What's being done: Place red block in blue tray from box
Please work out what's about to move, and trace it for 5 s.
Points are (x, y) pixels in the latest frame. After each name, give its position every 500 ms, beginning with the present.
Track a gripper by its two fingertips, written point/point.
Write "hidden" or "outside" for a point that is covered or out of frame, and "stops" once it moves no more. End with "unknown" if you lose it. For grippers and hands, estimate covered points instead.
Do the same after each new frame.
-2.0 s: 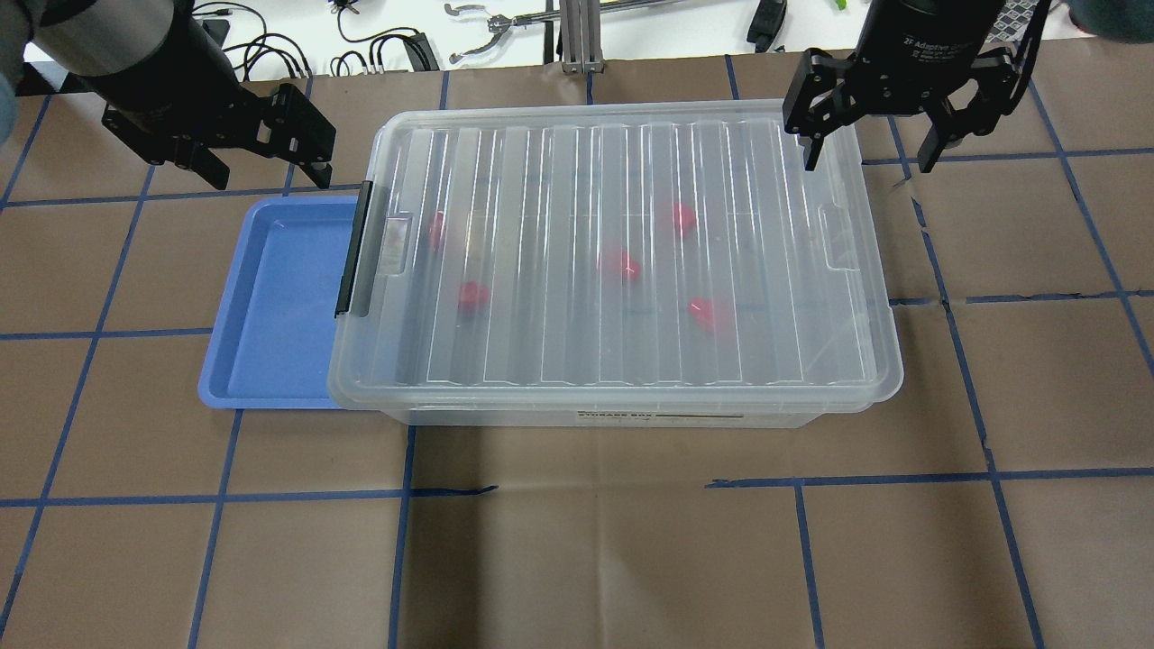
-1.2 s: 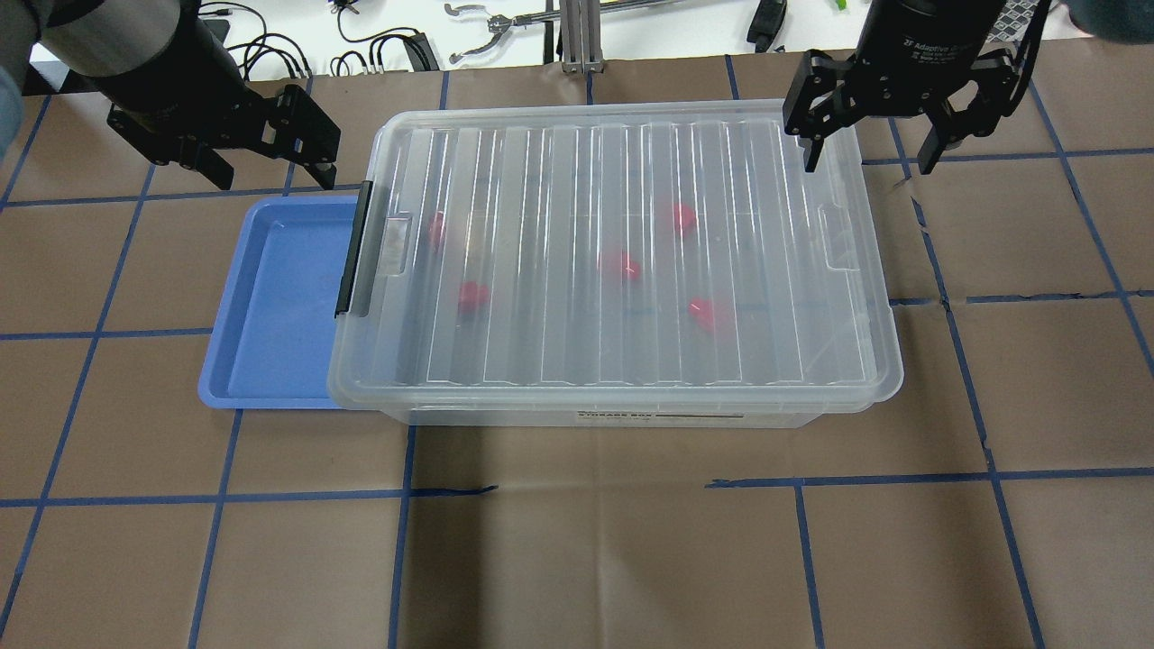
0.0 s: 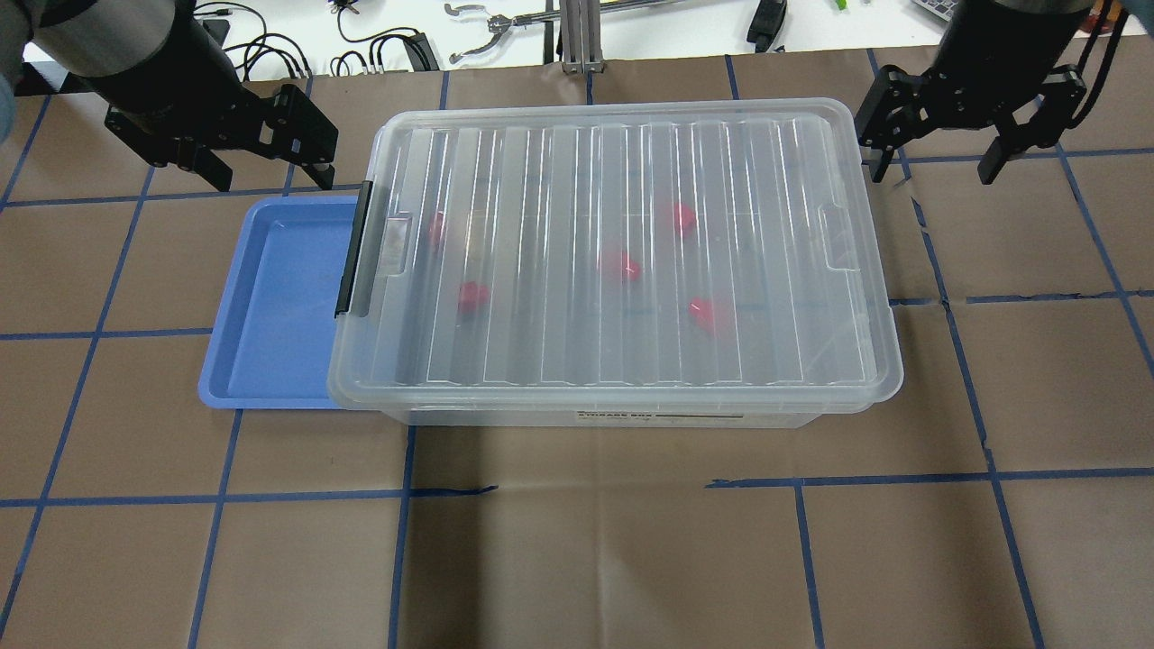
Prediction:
clear plastic lid: (617, 252) (617, 252) (620, 252) (629, 250) (638, 249) (672, 249) (705, 249) (730, 249) (756, 250) (781, 251) (806, 252)
robot's left gripper: (234, 183)/(327, 181) (215, 195)/(307, 190) (233, 219)/(319, 211) (222, 198)/(312, 192) (217, 188)/(310, 187) (232, 205)/(322, 209) (283, 214)/(360, 244) (290, 202)/(345, 254) (310, 195)/(337, 262) (317, 210)/(338, 279) (319, 220)/(340, 288)
robot's right gripper: (875, 176)/(976, 178) (880, 214)/(973, 218) (864, 264)/(951, 269) (860, 285)/(944, 291) (882, 283)/(965, 287) (915, 275)/(996, 276) (955, 276)/(1038, 276) (990, 280)/(1074, 278) (1020, 283)/(1104, 280) (1050, 282)/(1136, 276) (1080, 284)/outside

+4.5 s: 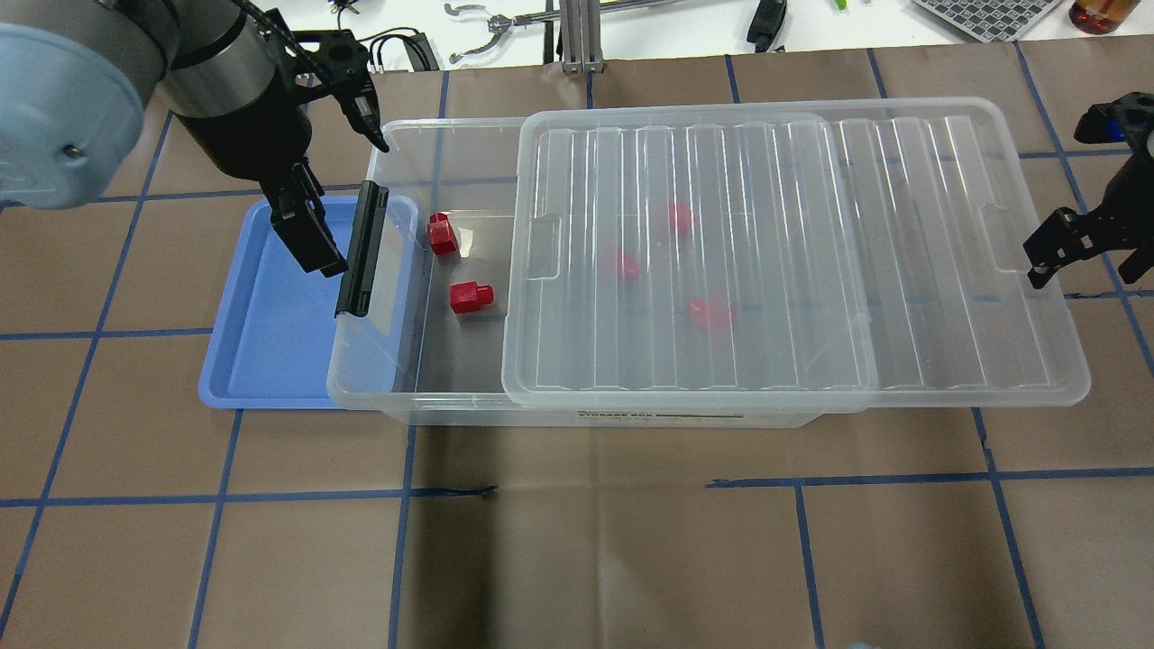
clear plastic lid: (781, 251) (806, 252) (831, 254) stops
red block: (471, 297) (471, 297) (471, 297) (471, 297) (471, 297) (471, 297) (471, 297) (471, 297) (469, 292) (465, 276) (445, 224)
robot's left gripper: (317, 210)/(338, 279) (319, 220)/(340, 288) (331, 215)/(339, 286) (352, 203)/(349, 274) (371, 198)/(367, 264) (417, 208)/(414, 267) (457, 245)/(454, 300) (466, 266)/(463, 318) (465, 286)/(464, 309) (458, 269)/(458, 290) (436, 221)/(436, 244)
robot's right gripper: (1050, 282)/(1136, 276) (1080, 284)/outside (1103, 281)/outside (1072, 230)/outside (964, 192)/(1070, 193) (840, 179)/(944, 180) (812, 175)/(915, 174) stops

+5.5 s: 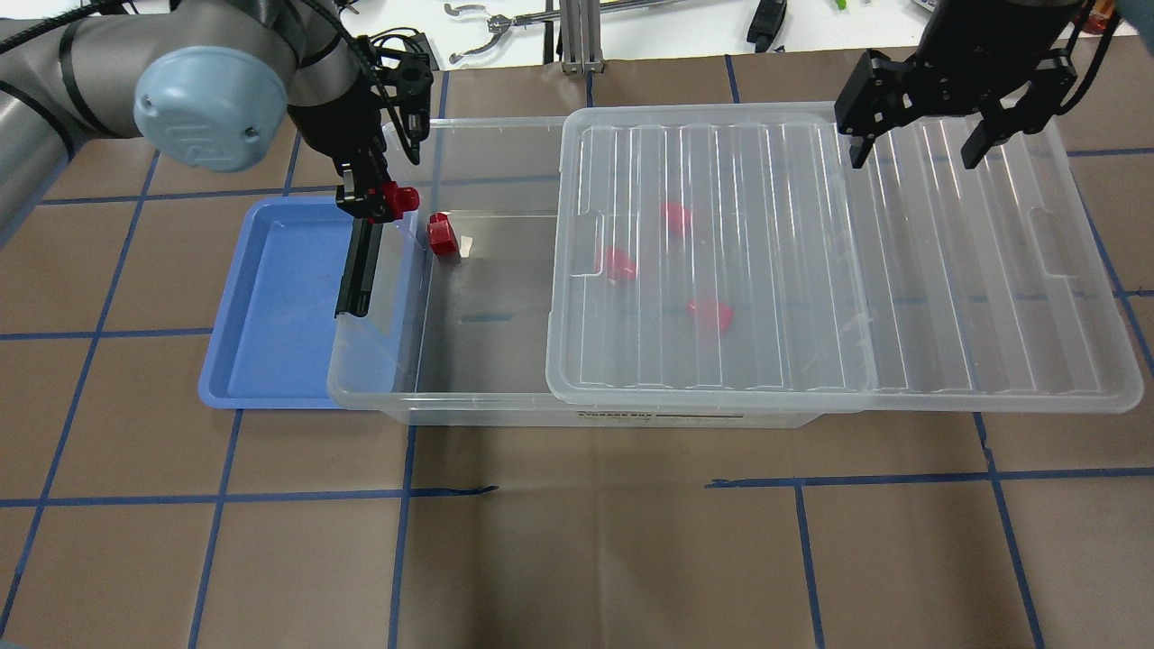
clear plastic lid: (831, 254) (831, 254) (831, 254) (831, 254) (831, 254) (830, 254) (823, 254) (805, 254) (786, 254) (739, 254) (716, 254)
red block: (395, 200) (304, 211) (277, 247) (295, 277) (310, 303) (316, 312) stops
robot's left gripper: (386, 196)/(385, 219) (285, 204)/(281, 226) (275, 247)/(270, 268) (308, 292)/(305, 312) (312, 288)/(307, 326) (291, 251)/(283, 306) (261, 215)/(255, 276) (268, 184)/(284, 244) (276, 190)/(341, 223) (282, 191)/(368, 194) (282, 193)/(369, 192)
robot's right gripper: (858, 161)/(961, 162) (993, 151)/(1097, 149) (1124, 181)/outside outside (1142, 285)/outside (1127, 292)/outside (1106, 289)/outside (1079, 288)/outside (1048, 290)/(1133, 293) (1023, 286)/(1107, 286) (993, 289)/(1073, 286)

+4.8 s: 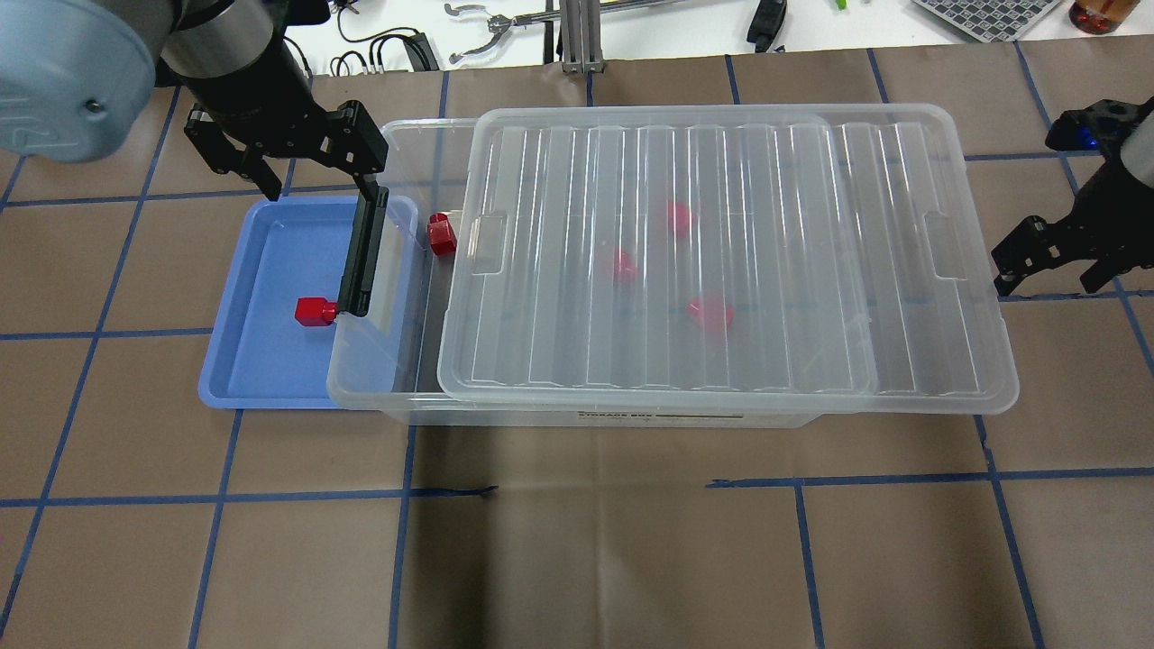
clear plastic lid: (719, 254) (710, 254) (707, 254) (707, 254) (704, 254) (693, 254) (668, 254) (646, 254) (630, 254) stops
robot's right gripper: (1002, 289)/(1083, 286) (978, 289)/(1056, 288) (955, 291)/(1032, 290) (929, 291)/(1003, 288) (912, 291)/(983, 291) (890, 295)/(957, 298) (866, 292)/(932, 297) (834, 292)/(901, 299) (820, 291)/(886, 298) (826, 283)/(894, 288) (882, 229)/(961, 228)

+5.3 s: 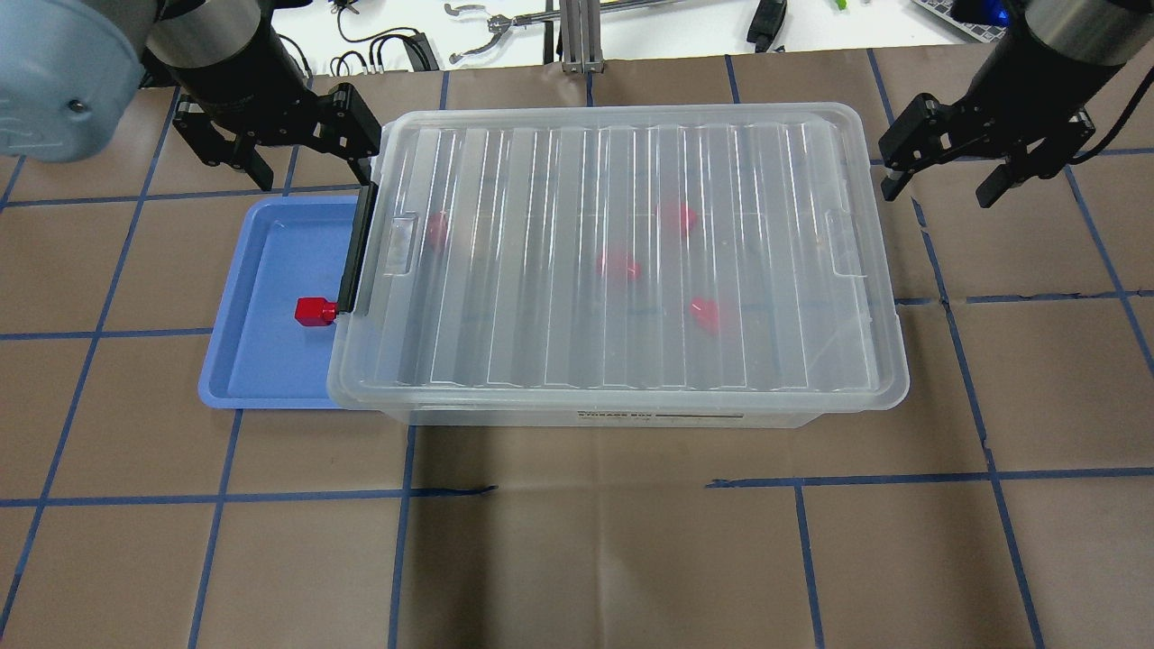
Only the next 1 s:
robot's right gripper: (888, 195)/(975, 202) (832, 166)/(928, 174) (795, 171)/(894, 175)

